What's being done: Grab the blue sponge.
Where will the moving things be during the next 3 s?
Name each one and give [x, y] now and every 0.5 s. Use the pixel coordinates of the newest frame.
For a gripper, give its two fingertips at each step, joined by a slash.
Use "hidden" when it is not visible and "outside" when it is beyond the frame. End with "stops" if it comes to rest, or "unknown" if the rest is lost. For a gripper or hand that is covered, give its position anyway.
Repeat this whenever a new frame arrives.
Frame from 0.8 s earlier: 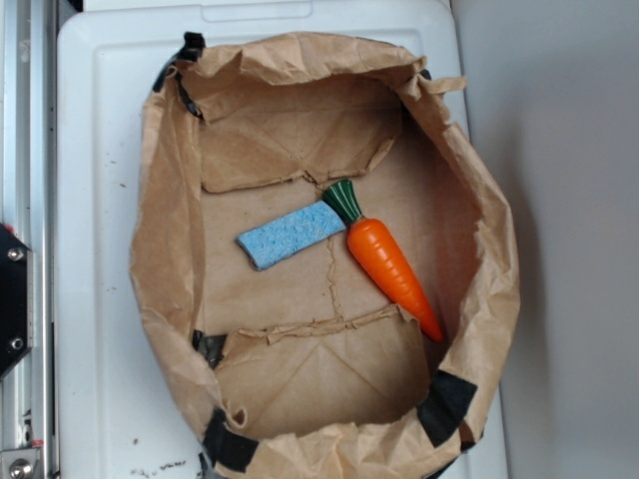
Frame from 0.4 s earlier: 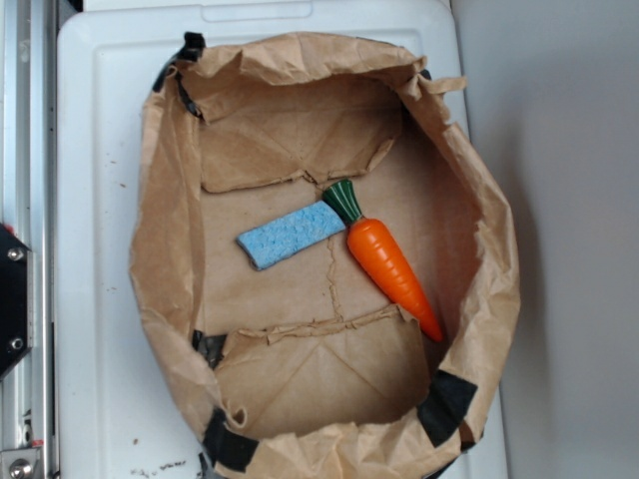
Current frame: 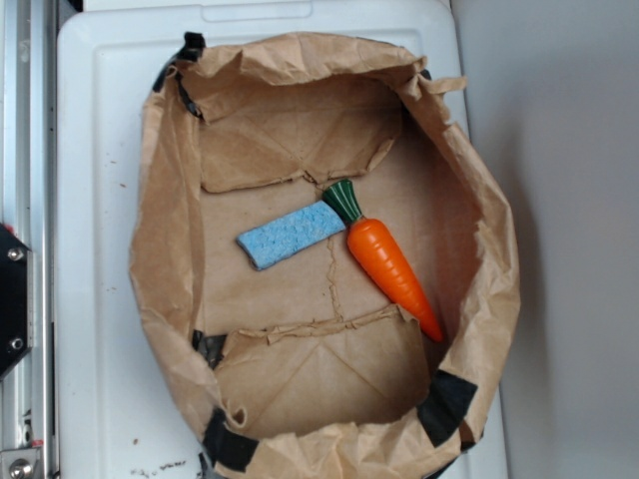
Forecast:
robot's right gripper: outside [11, 236]/[9, 397] [195, 171]/[198, 304] [248, 155]/[244, 263] [249, 155]/[245, 263] [275, 161]/[297, 249] [298, 185]/[329, 259]

